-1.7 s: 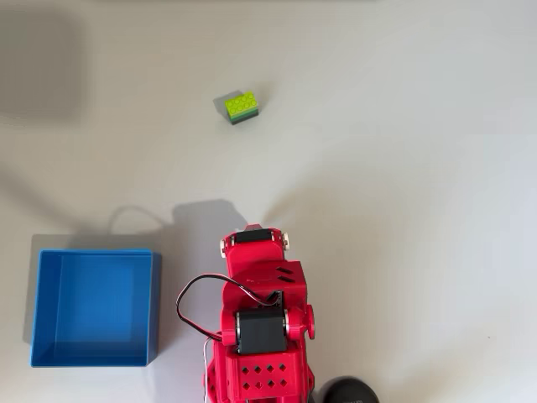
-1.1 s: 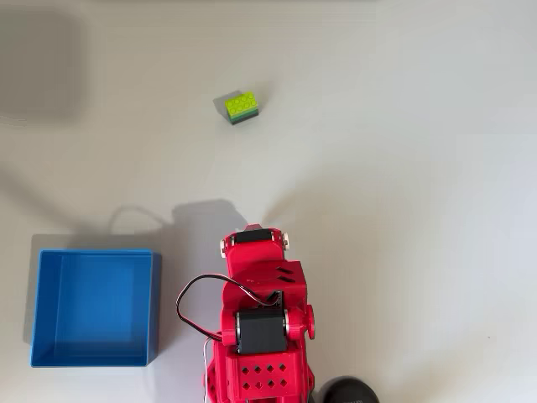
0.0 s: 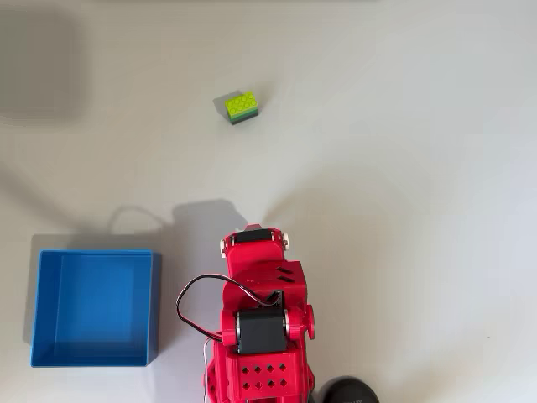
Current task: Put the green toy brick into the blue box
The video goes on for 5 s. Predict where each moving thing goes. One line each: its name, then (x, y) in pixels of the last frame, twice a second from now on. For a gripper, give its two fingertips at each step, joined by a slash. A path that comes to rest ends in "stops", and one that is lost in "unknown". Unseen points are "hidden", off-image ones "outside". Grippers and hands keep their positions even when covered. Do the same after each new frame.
red robot gripper: (253, 226)/(254, 233) (252, 216)/(254, 224) (250, 194)/(252, 204) (239, 125)/(243, 143) (244, 96)/(251, 126) (248, 87)/(254, 126) (245, 91)/(253, 127) (240, 91)/(248, 123) (239, 98)/(244, 119) (228, 100)/(234, 121) (174, 107)/(184, 127)

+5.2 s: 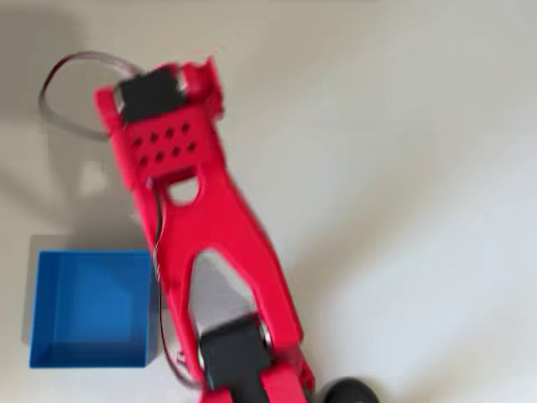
green toy brick: hidden hidden hidden hidden (65, 285) (83, 290) (104, 296) stops
red robot gripper: (153, 110)/(164, 130) (80, 220)/(97, 233) (70, 240)/(89, 252) (61, 261)/(82, 271) (52, 281)/(74, 290) (57, 283)/(93, 297) (60, 279)/(94, 294) (122, 231)/(144, 244) (184, 183)/(195, 195) (247, 170)/(248, 181) (256, 208)/(256, 217)

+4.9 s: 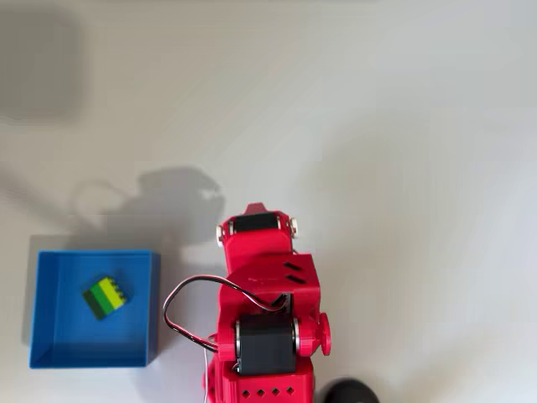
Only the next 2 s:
red robot gripper: (255, 204)/(256, 214) (258, 223)/(258, 231) stops

